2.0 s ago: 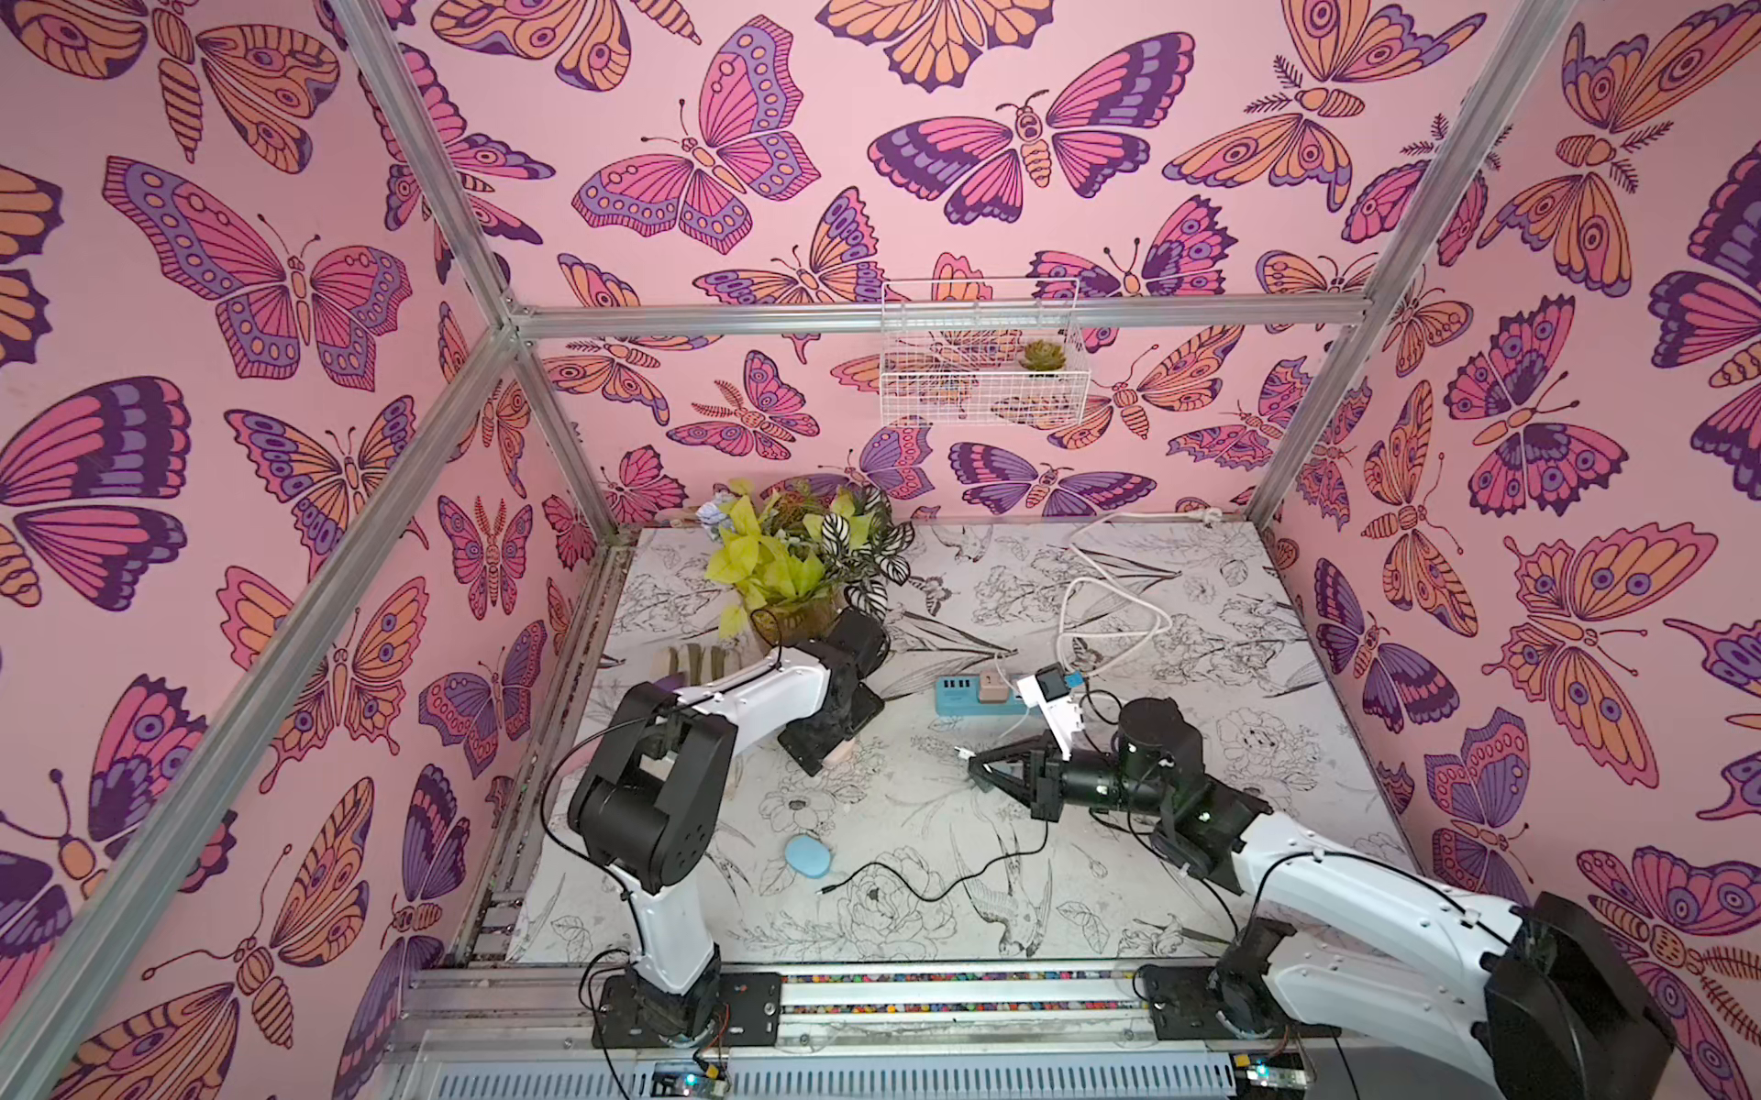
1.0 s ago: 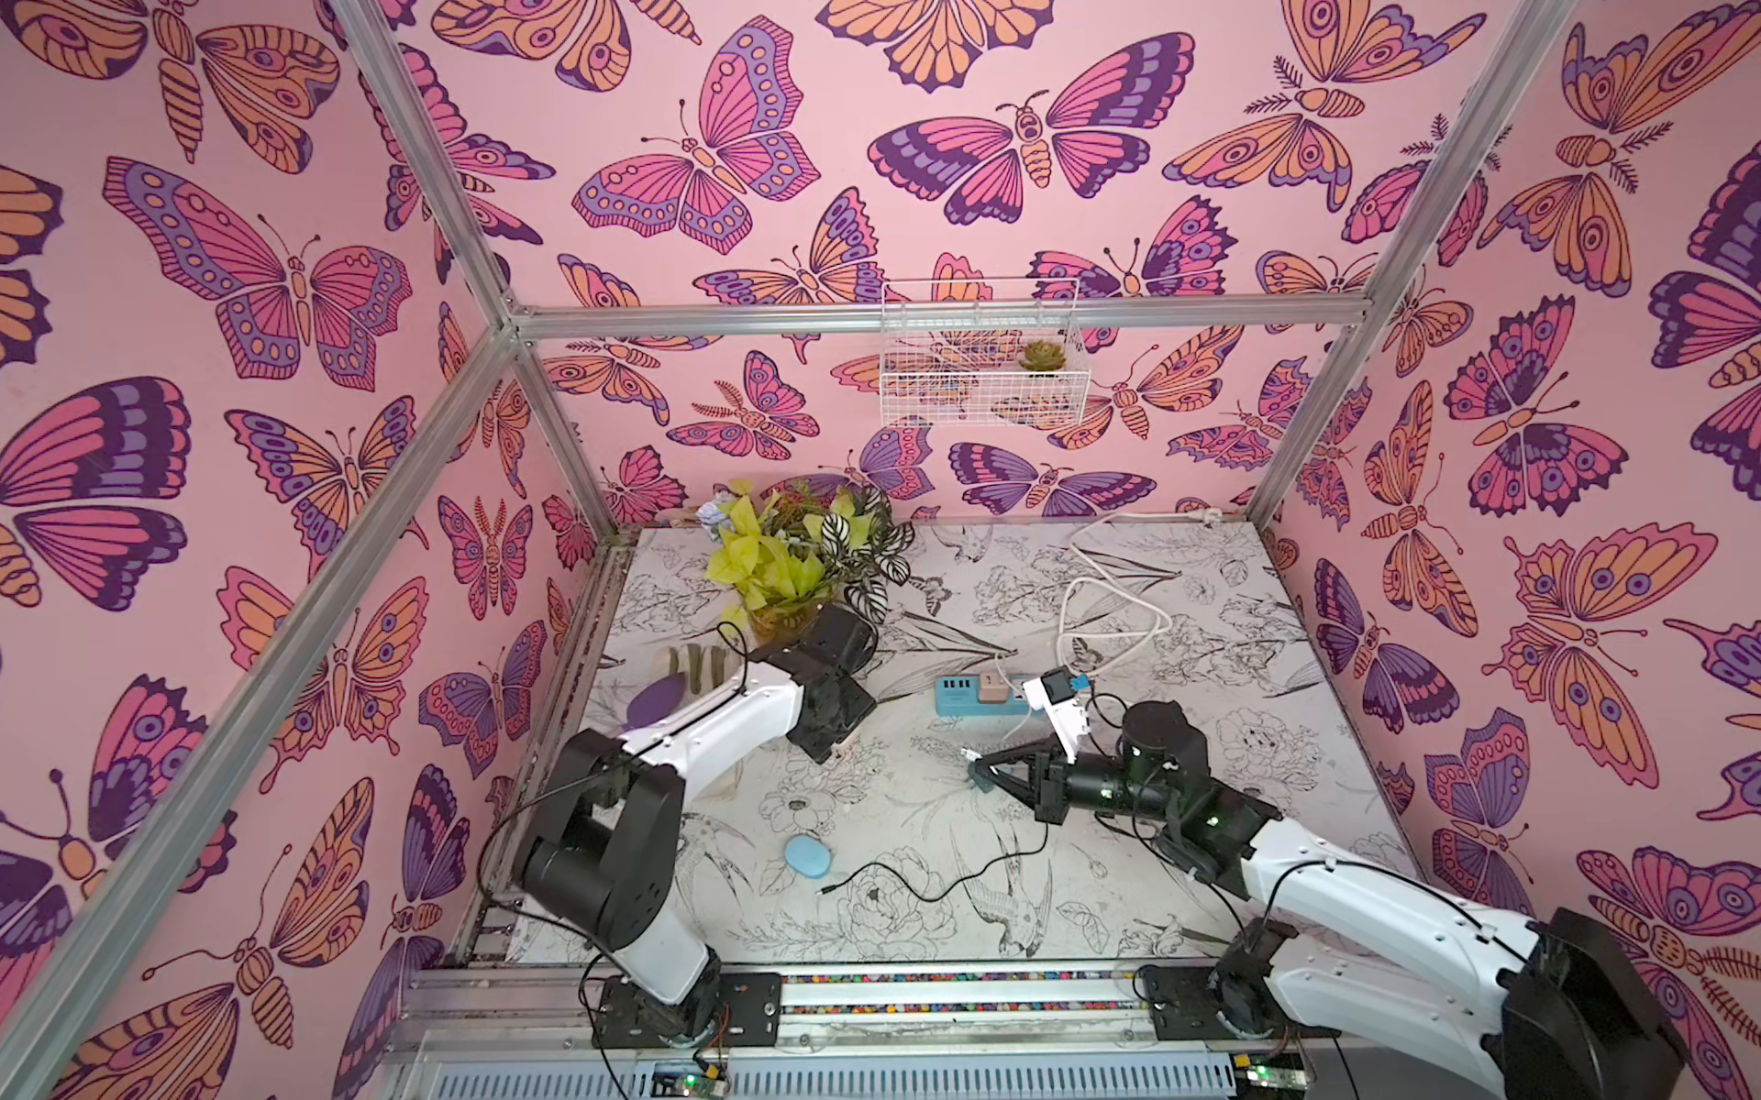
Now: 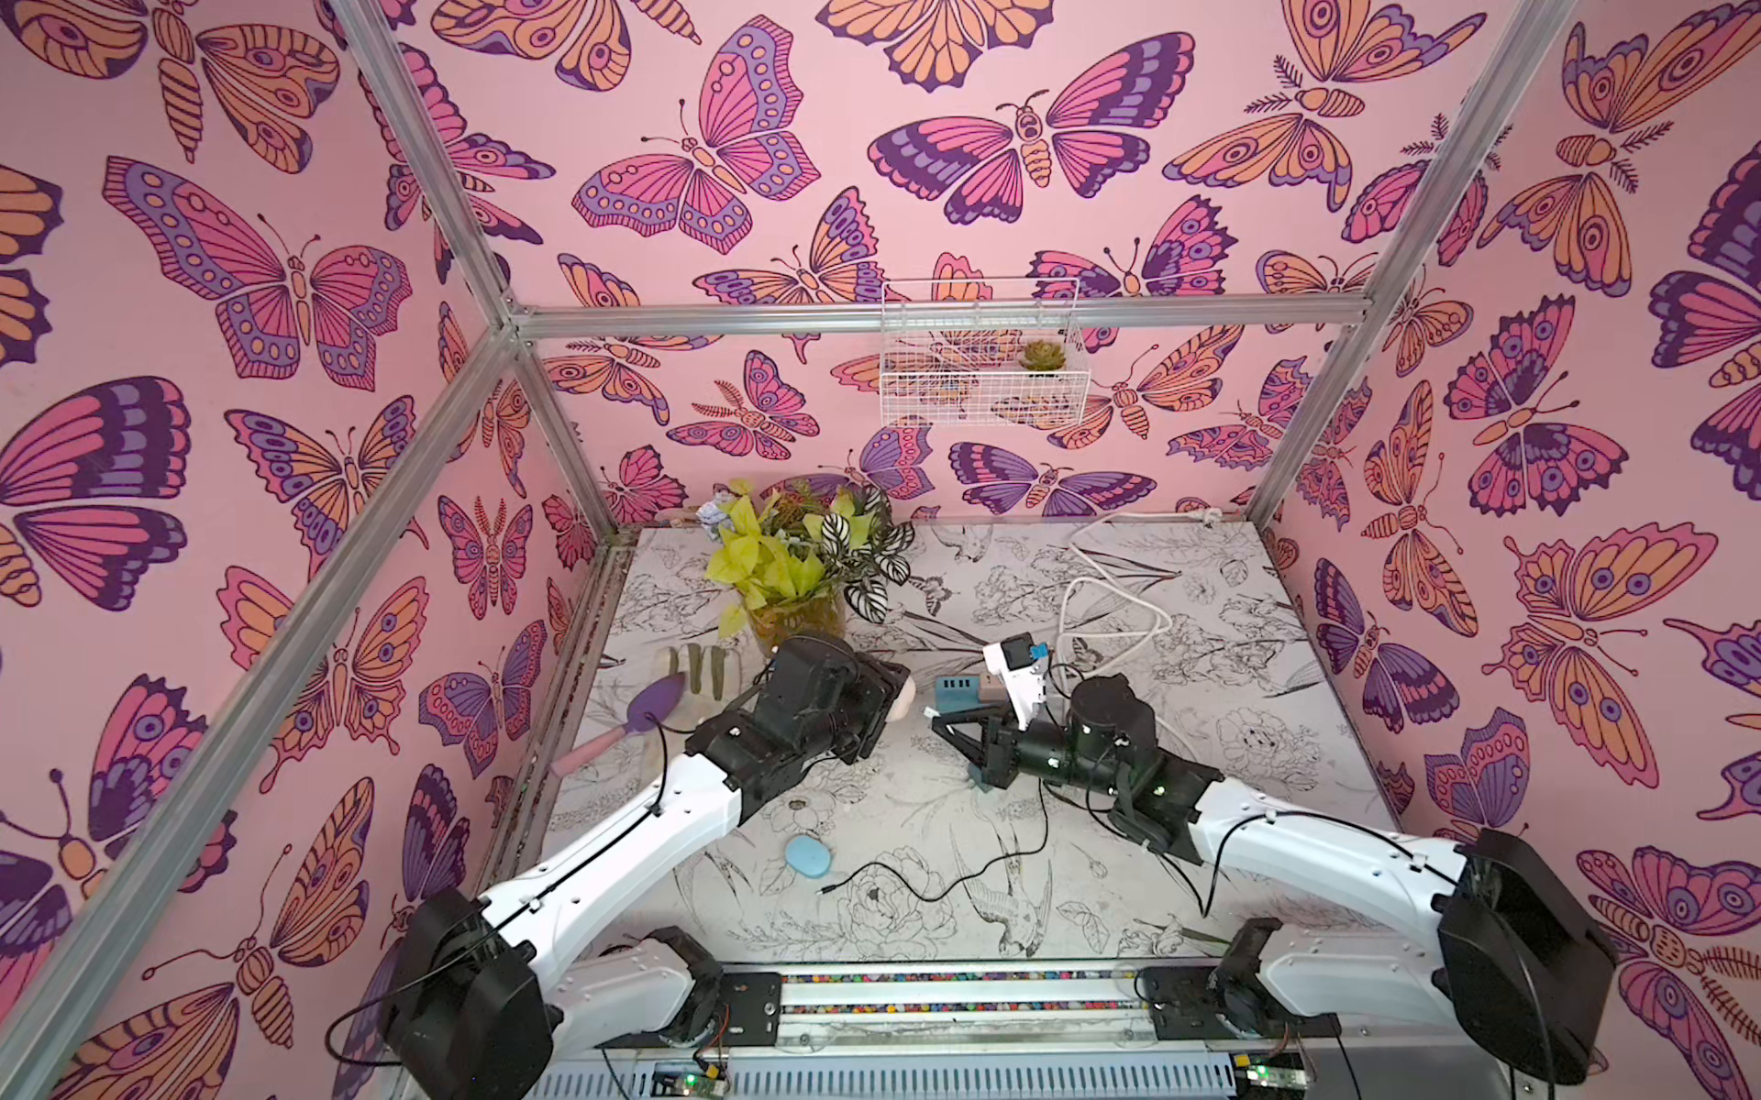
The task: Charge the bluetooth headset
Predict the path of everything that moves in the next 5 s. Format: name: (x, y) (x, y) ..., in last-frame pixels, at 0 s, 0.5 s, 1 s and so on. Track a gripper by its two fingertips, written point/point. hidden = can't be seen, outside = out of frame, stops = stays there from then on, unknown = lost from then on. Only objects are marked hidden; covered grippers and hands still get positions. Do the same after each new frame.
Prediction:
pink earbud case: (900, 698) (907, 692) (911, 690) (911, 686) (914, 681) (917, 676) (921, 673) (925, 670) (916, 674) (873, 698) (842, 715)
white charging cable: (930, 723) (930, 720) (930, 718) (929, 717) (927, 711) (927, 706) (927, 705) (927, 703) (923, 704) (905, 715) (889, 722)
robot's left gripper: (888, 710)/(906, 672) (897, 704)/(914, 665) (902, 702)/(918, 663) (904, 700)/(920, 662) (906, 692)/(923, 656) (911, 684)/(929, 651) (916, 678)/(936, 647) (922, 682)/(944, 653) (921, 684)/(943, 655) (888, 703)/(908, 672) (808, 738)/(830, 703)
robot's right gripper: (934, 724)/(936, 723) (937, 715)/(939, 714) (936, 713)/(937, 712) (935, 709)/(937, 708) (932, 701)/(934, 700) (934, 694)/(936, 693) (936, 691)/(938, 689) (941, 696)/(943, 694) (942, 698)/(944, 696) (922, 708)/(936, 695) (961, 734)/(978, 718)

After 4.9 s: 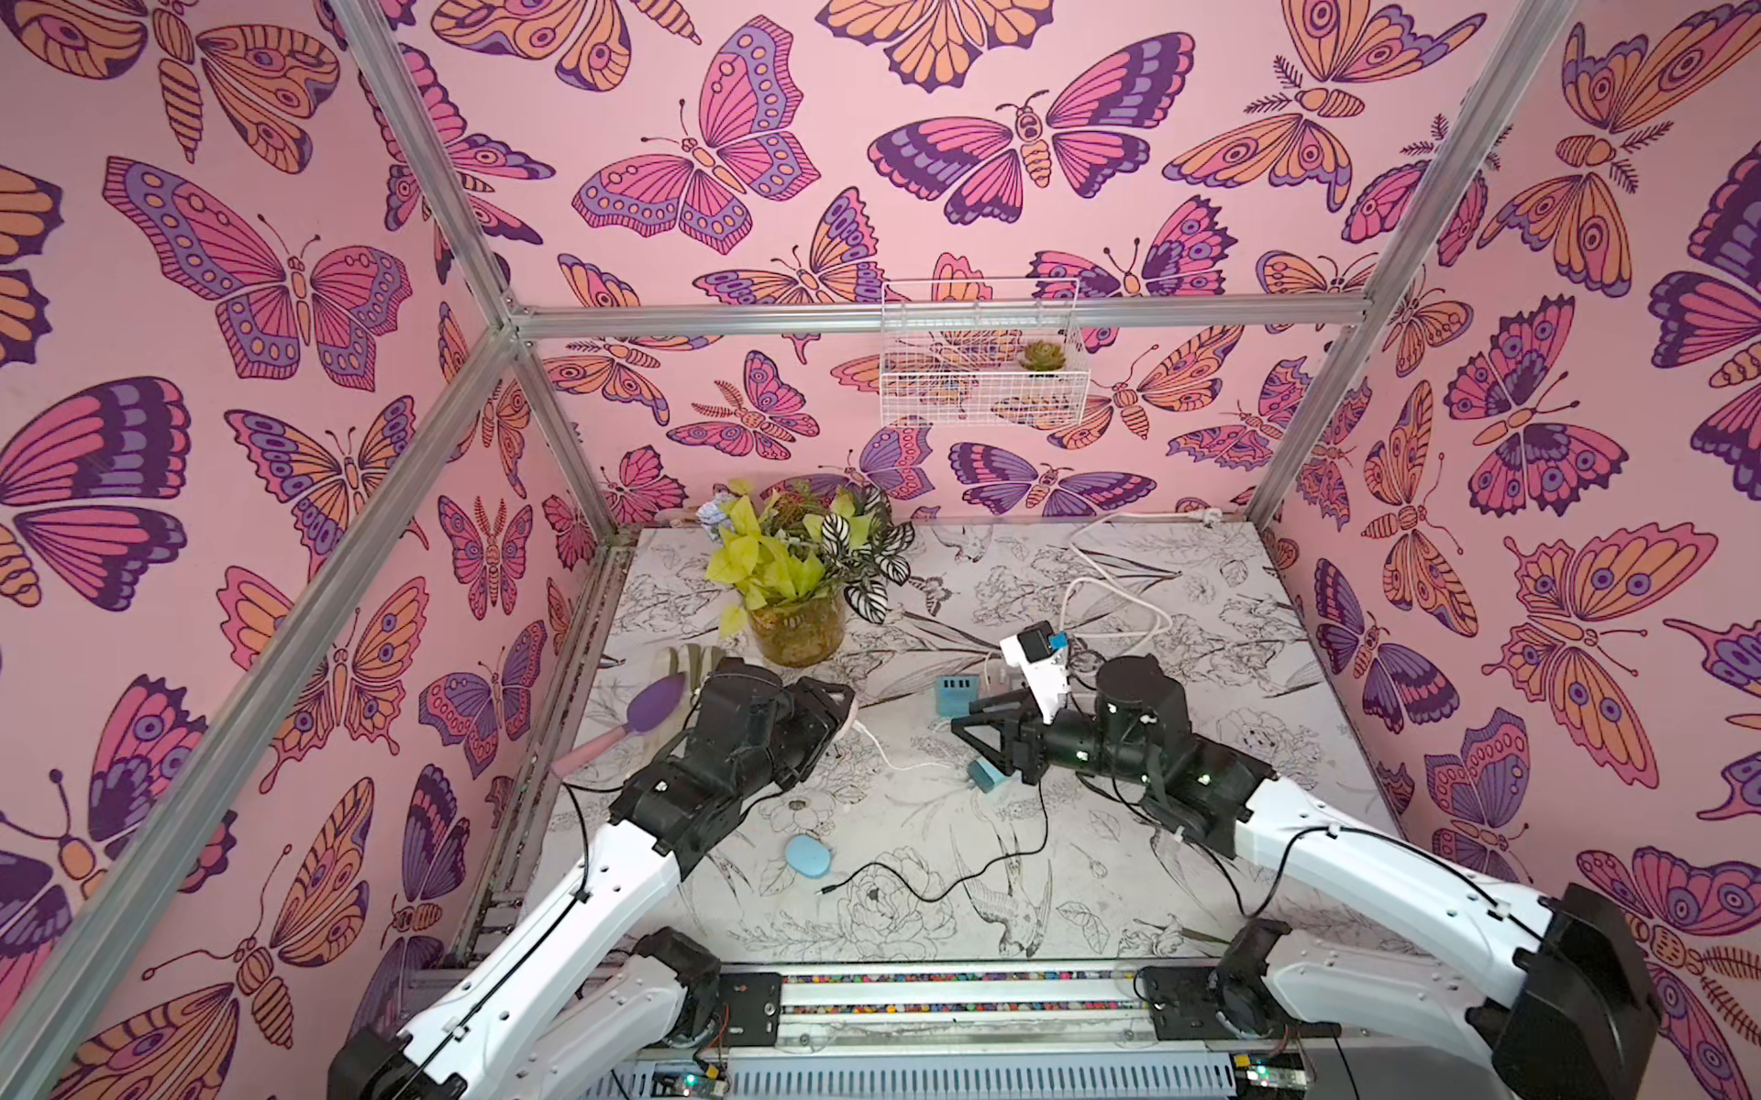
pink earbud case: (842, 715) hidden hidden (801, 742) (801, 742) hidden hidden hidden hidden hidden hidden
robot's left gripper: (828, 726)/(850, 692) (781, 749)/(803, 711) (784, 771)/(805, 735) (787, 766)/(815, 718) (781, 759)/(811, 711) (807, 759)/(843, 721) (915, 746)/(968, 737) (969, 743)/(1023, 749) (977, 759)/(1025, 770) (981, 785)/(1009, 794) (978, 775)/(1007, 786)
robot's right gripper: (953, 725)/(969, 709) (969, 766)/(985, 750) (974, 768)/(991, 753) (978, 768)/(995, 754) (981, 766)/(1000, 751) (1003, 764)/(1032, 753) (1063, 742)/(1093, 748) (1079, 761)/(1109, 771) stops

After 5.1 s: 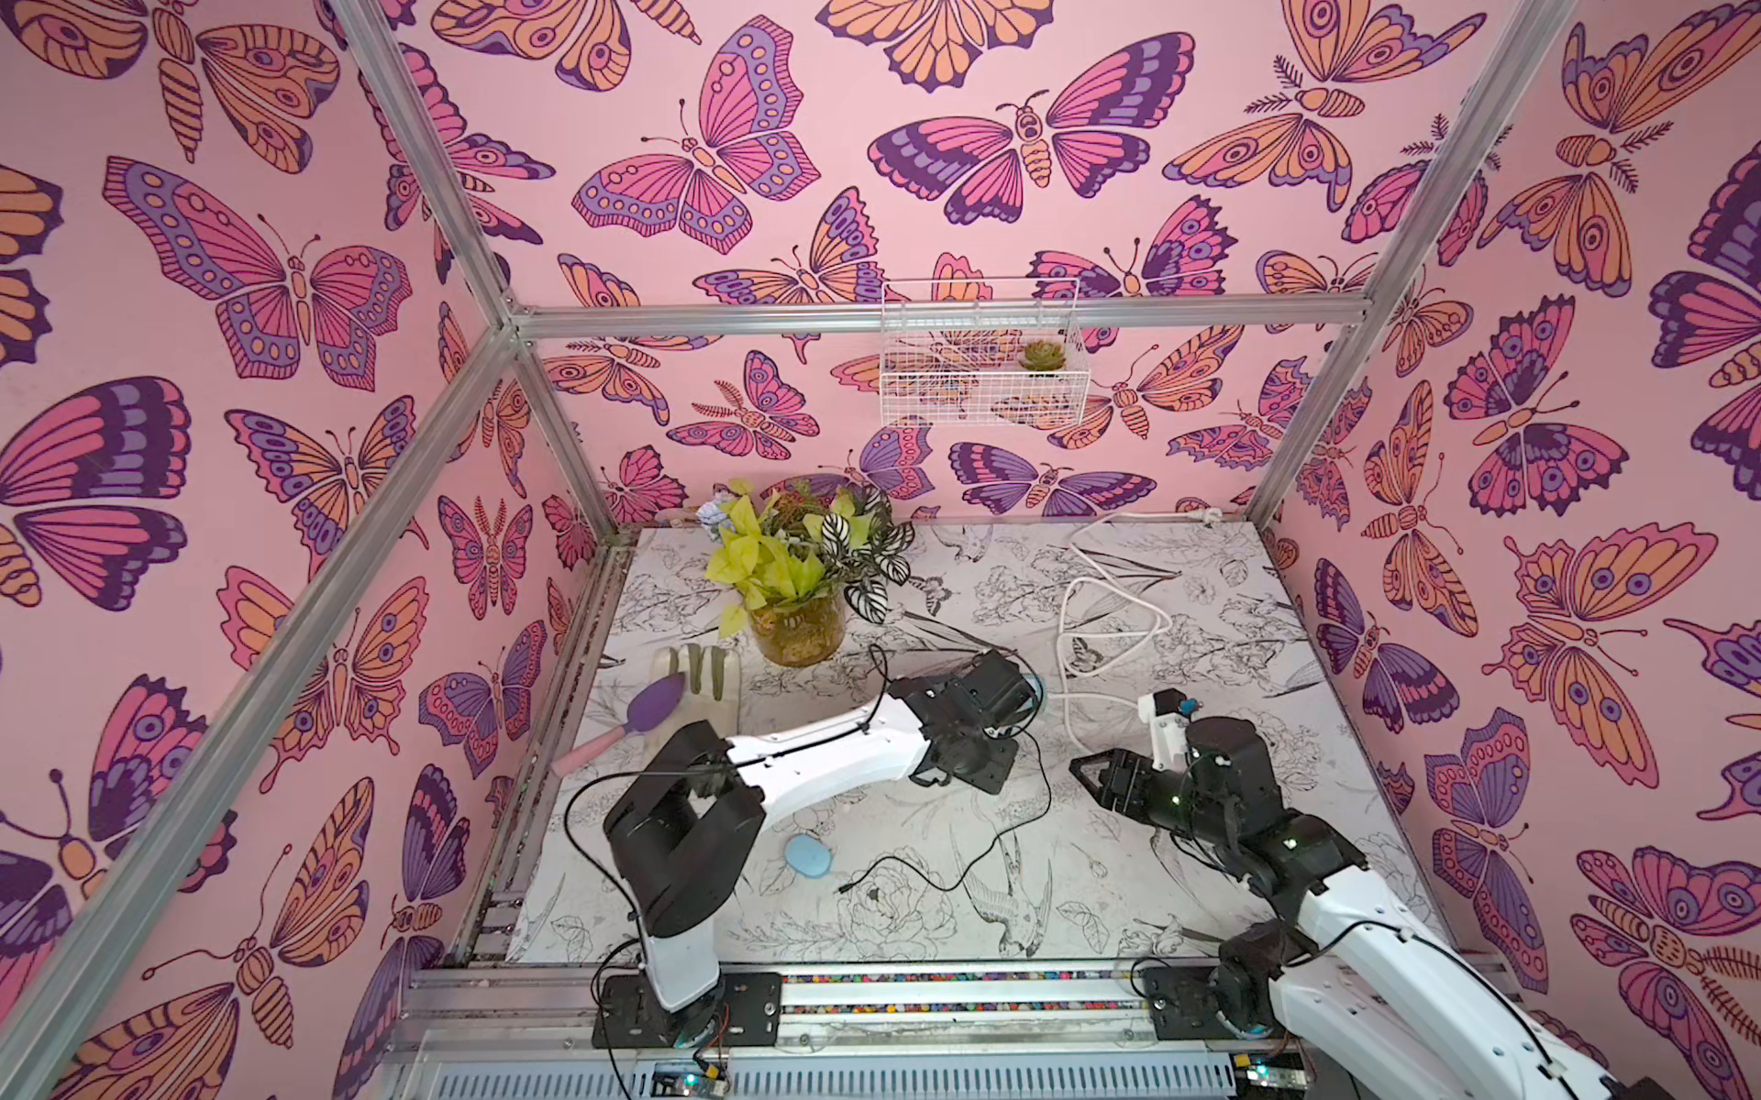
black charging cable: (977, 850) (960, 819) (972, 812) (981, 814) stops
robot's left gripper: (975, 756)/(1003, 770) (949, 706)/(977, 725) (961, 710)/(986, 737) (974, 707)/(998, 737) (985, 717)/(1007, 749) (985, 718)/(1009, 752) (939, 717)/(982, 760) (884, 784)/(932, 791) (882, 850)/(926, 826) (936, 855)/(972, 822) (957, 844)/(970, 827)
robot's right gripper: (1072, 764)/(1099, 775) (1058, 723)/(1080, 731) (1039, 698)/(1053, 701) (1016, 720)/(1031, 719) (996, 731)/(1008, 728) (998, 728)/(1006, 725) (1005, 717)/(1014, 716) (1009, 715)/(1019, 713) stops

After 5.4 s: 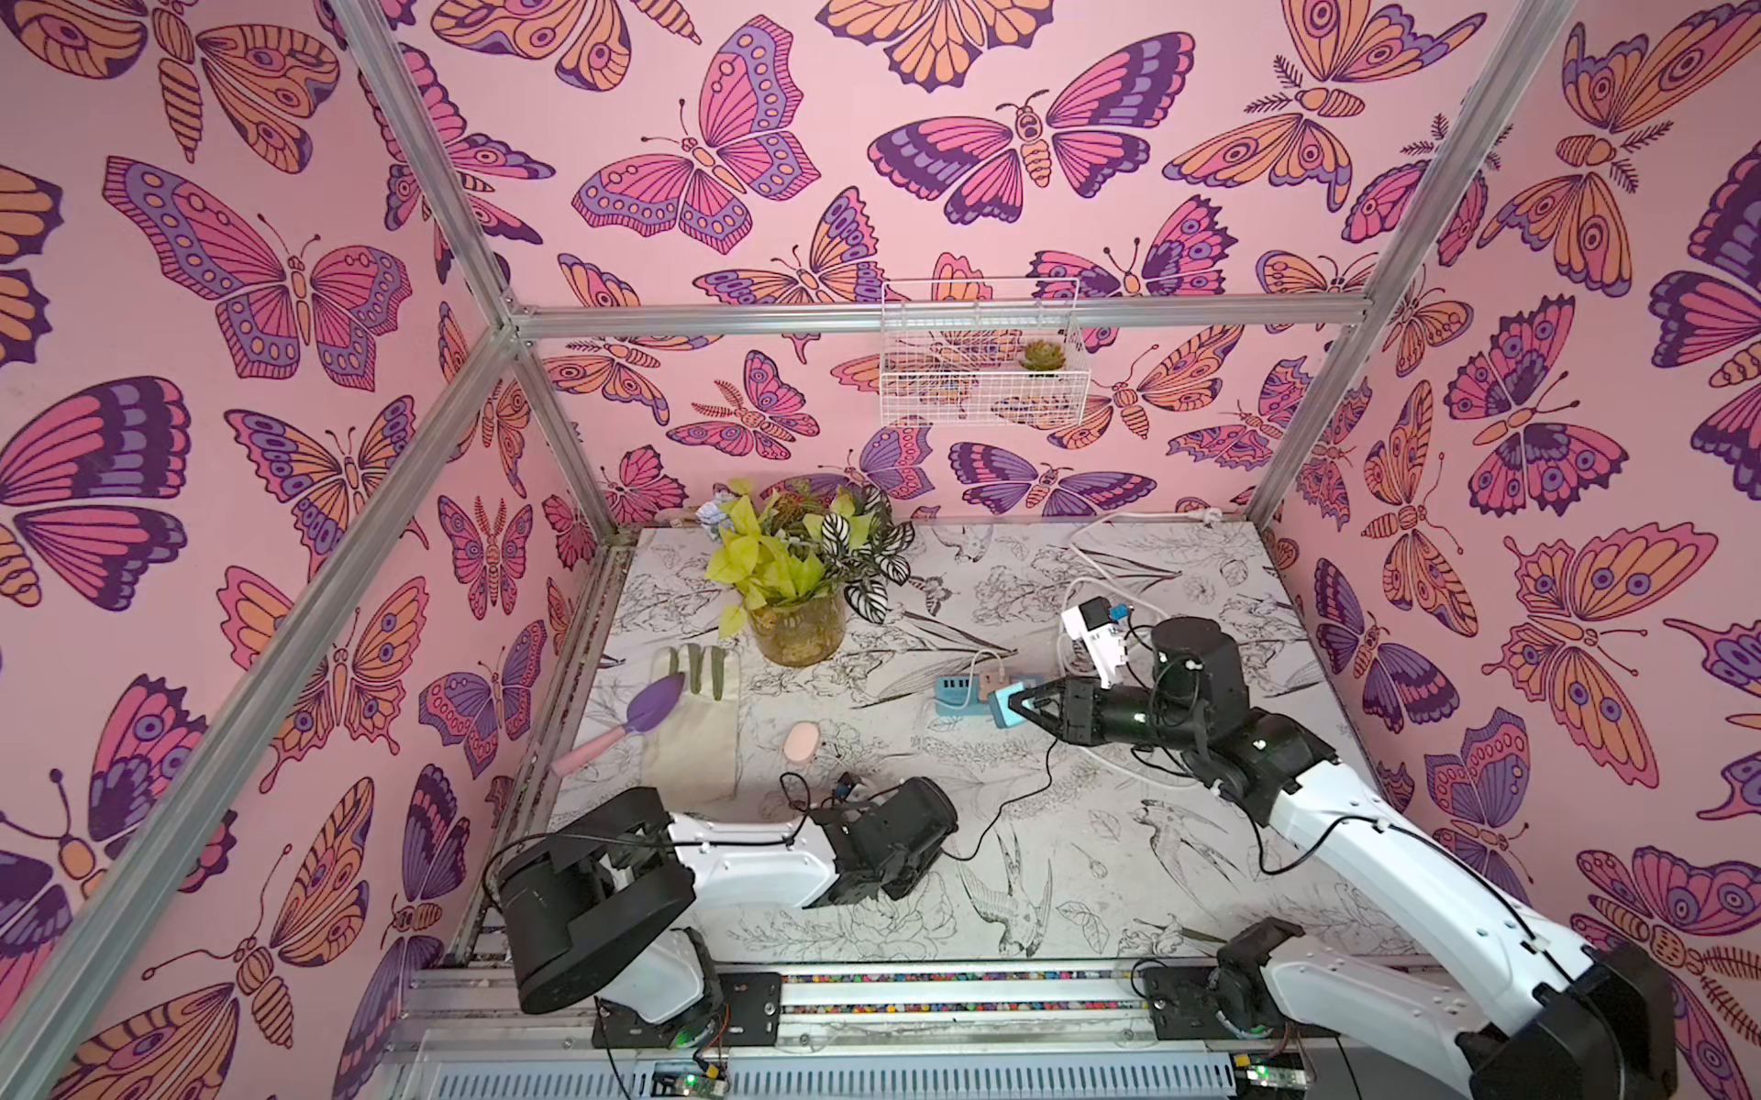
teal charger plug: (1013, 704) (1015, 712) (1043, 668) (1050, 664) (1039, 675) (1035, 679) (1032, 682) (1029, 682) (1027, 682) (1021, 691) (1015, 696)
black charging cable: (988, 819) (988, 803) (1000, 792) stops
robot's left gripper: (932, 840)/(933, 839) (915, 803)/(916, 802) (942, 793)/(944, 792) (964, 800)/(965, 800) stops
robot's right gripper: (1011, 702)/(1020, 701) (1016, 711)/(1027, 709) (1040, 669)/(1054, 659) (1048, 668)/(1060, 654) (1036, 678)/(1042, 663) (1034, 691)/(1037, 676) (1030, 690)/(1032, 675) (1027, 690)/(1028, 674) (1027, 691)/(1027, 675) (1019, 705)/(1018, 689) (1014, 707)/(1013, 691)

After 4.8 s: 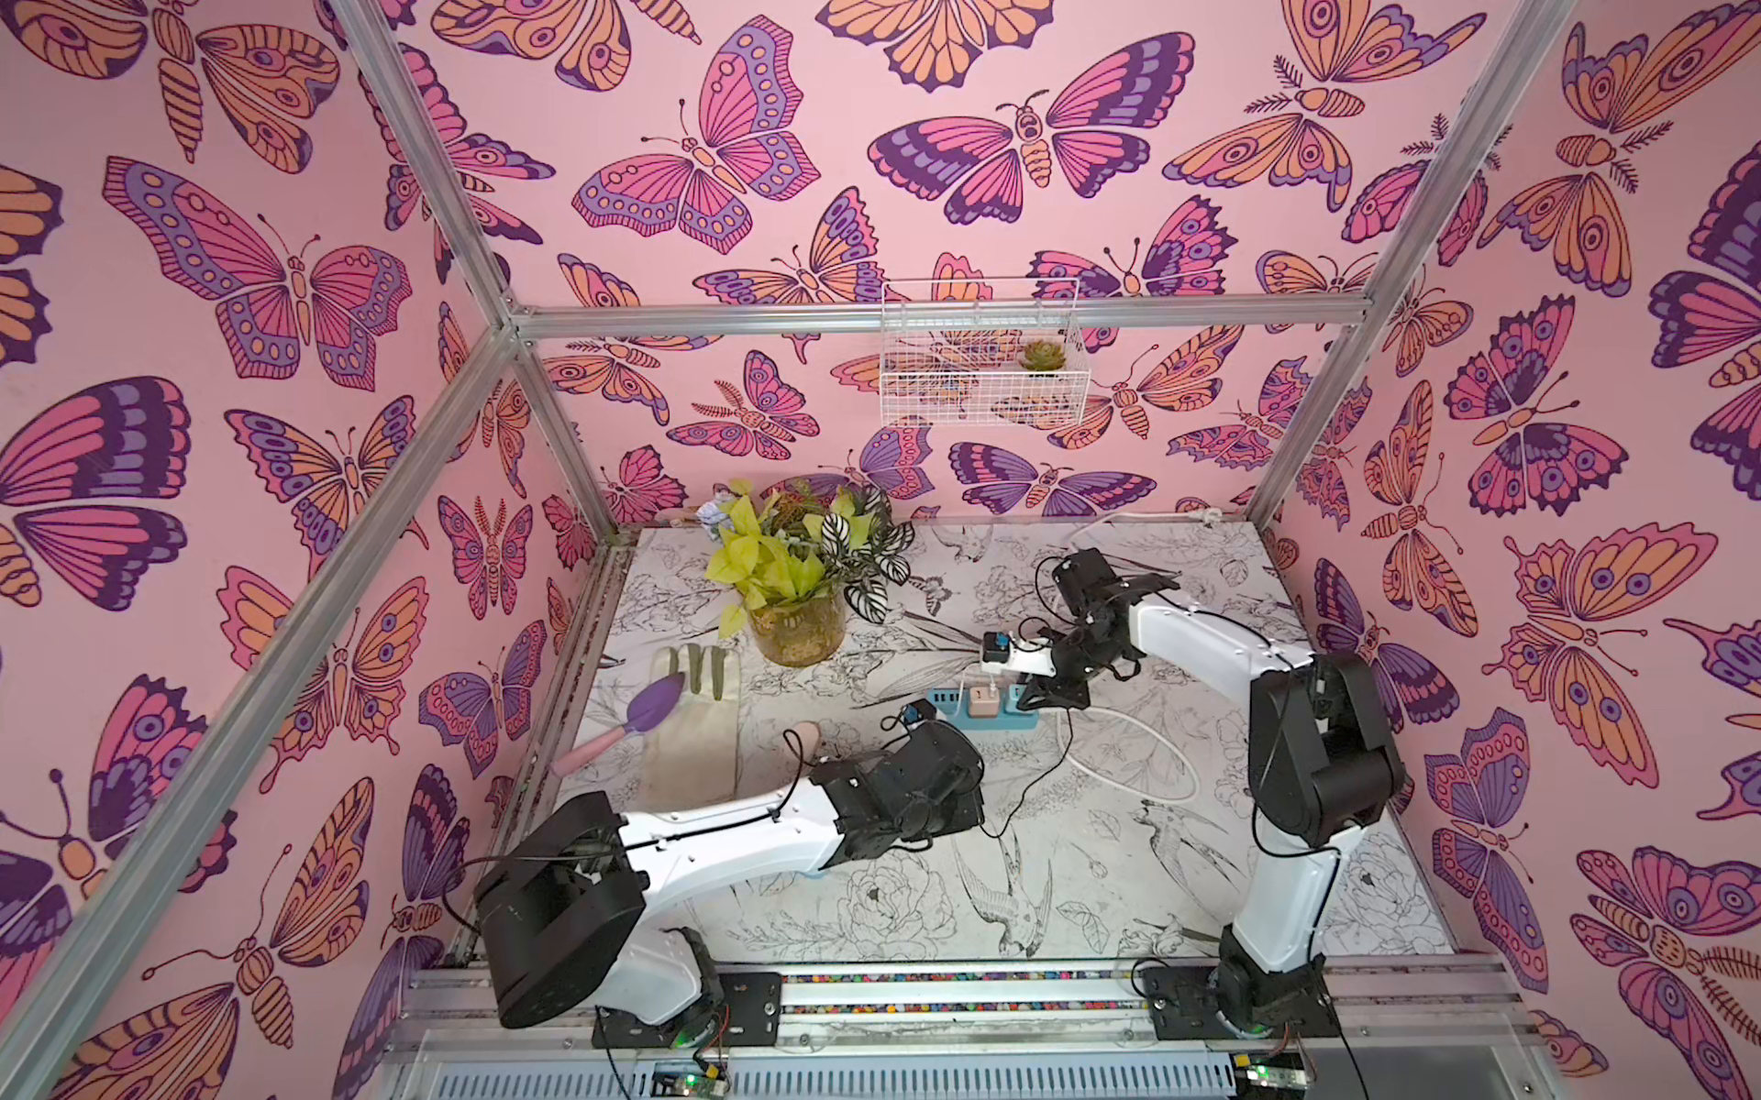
robot's left gripper: (975, 800)/(977, 799) (975, 798)/(977, 797) (969, 801)/(971, 800) (967, 800)/(969, 799) (963, 796)/(965, 795) (950, 778)/(951, 778) (959, 765)/(961, 765) (961, 771)/(962, 772) (986, 795)/(987, 797) stops
robot's right gripper: (1019, 708)/(1017, 692) (1010, 707)/(1009, 691) (1006, 708)/(1004, 693) (1006, 708)/(1005, 692) (1009, 689)/(1011, 665) (1048, 626)/(1062, 612) (1047, 706)/(1062, 705) (1035, 720)/(1047, 722) (1017, 716)/(1025, 719) (986, 754)/(992, 754) (966, 781)/(973, 777)

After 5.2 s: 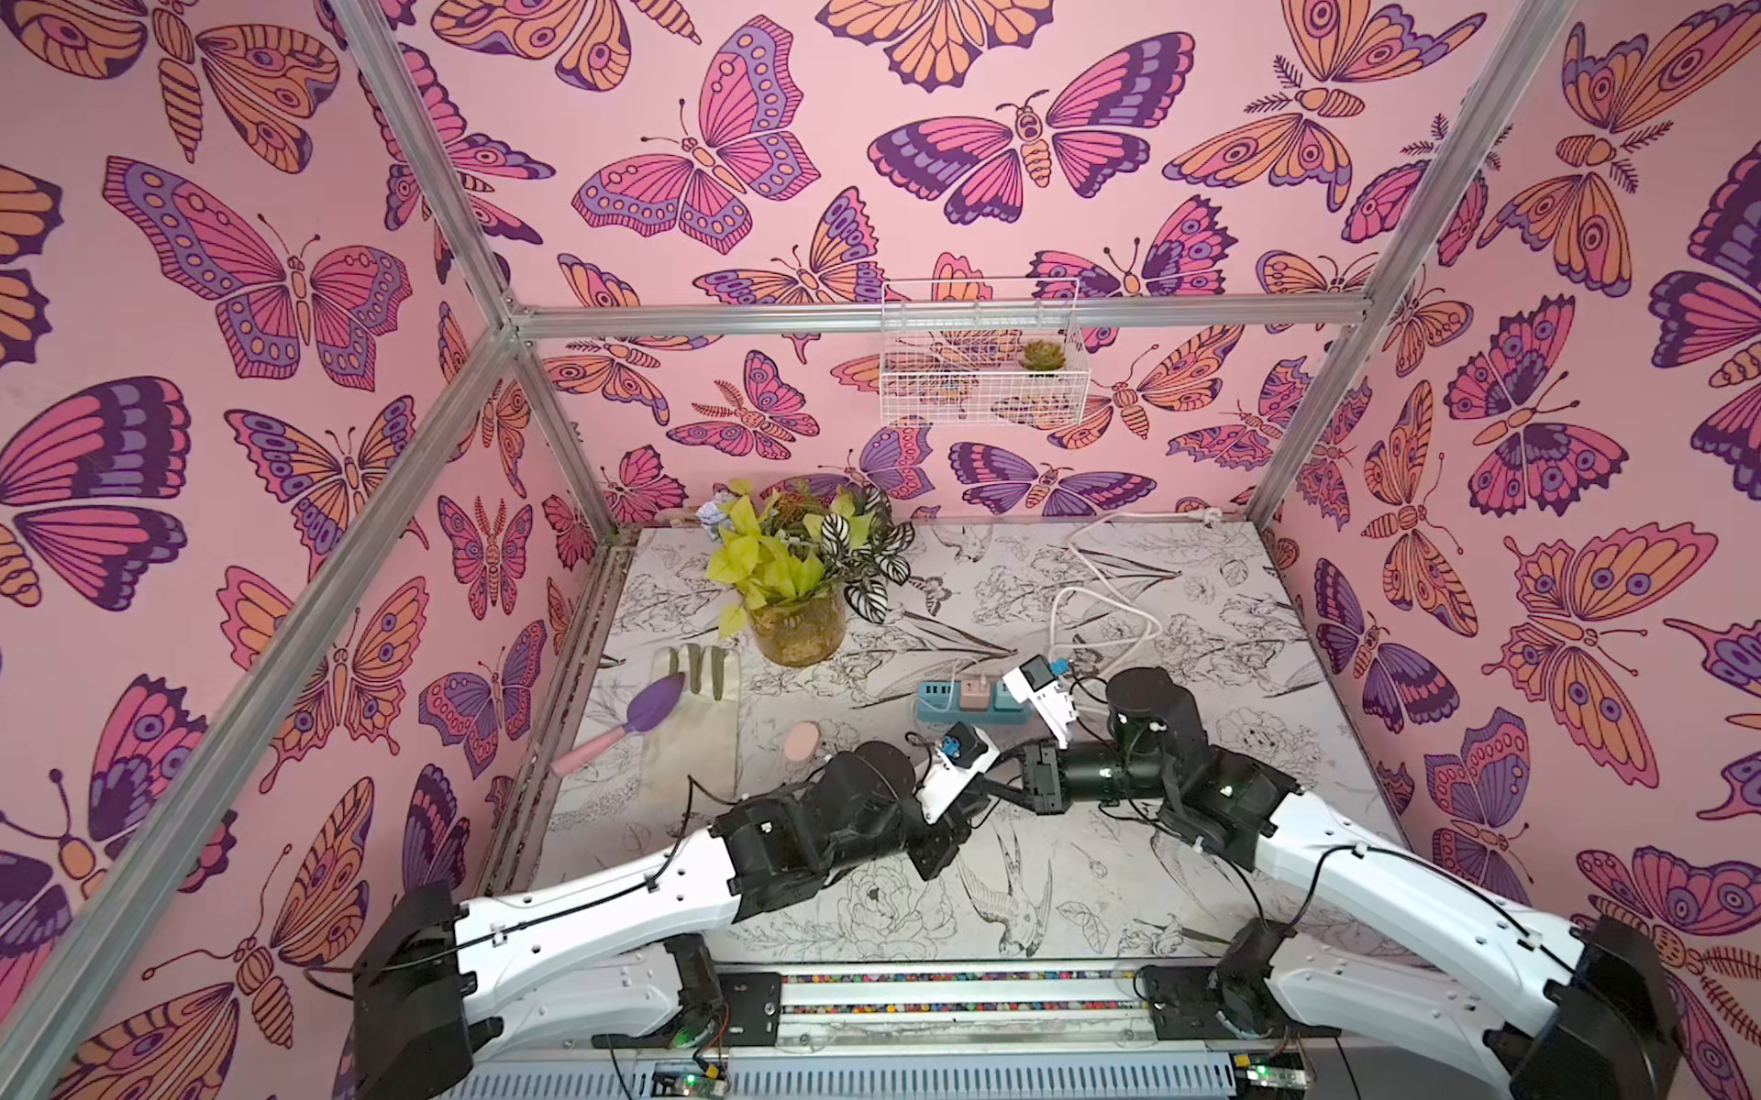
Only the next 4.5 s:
robot's left gripper: (986, 800)/(987, 801) (966, 777)/(994, 814) (896, 741)/(943, 769) (886, 709)/(923, 710) (927, 716)/(940, 716) (937, 721)/(941, 721) stops
robot's right gripper: (967, 778)/(970, 777) (981, 763)/(982, 762) (1000, 741)/(1001, 740) (980, 763)/(980, 762) (975, 771)/(976, 769) (974, 770)/(974, 769) (975, 771)/(984, 755) (960, 734)/(973, 721) (942, 731)/(947, 722) (939, 726)/(940, 723)

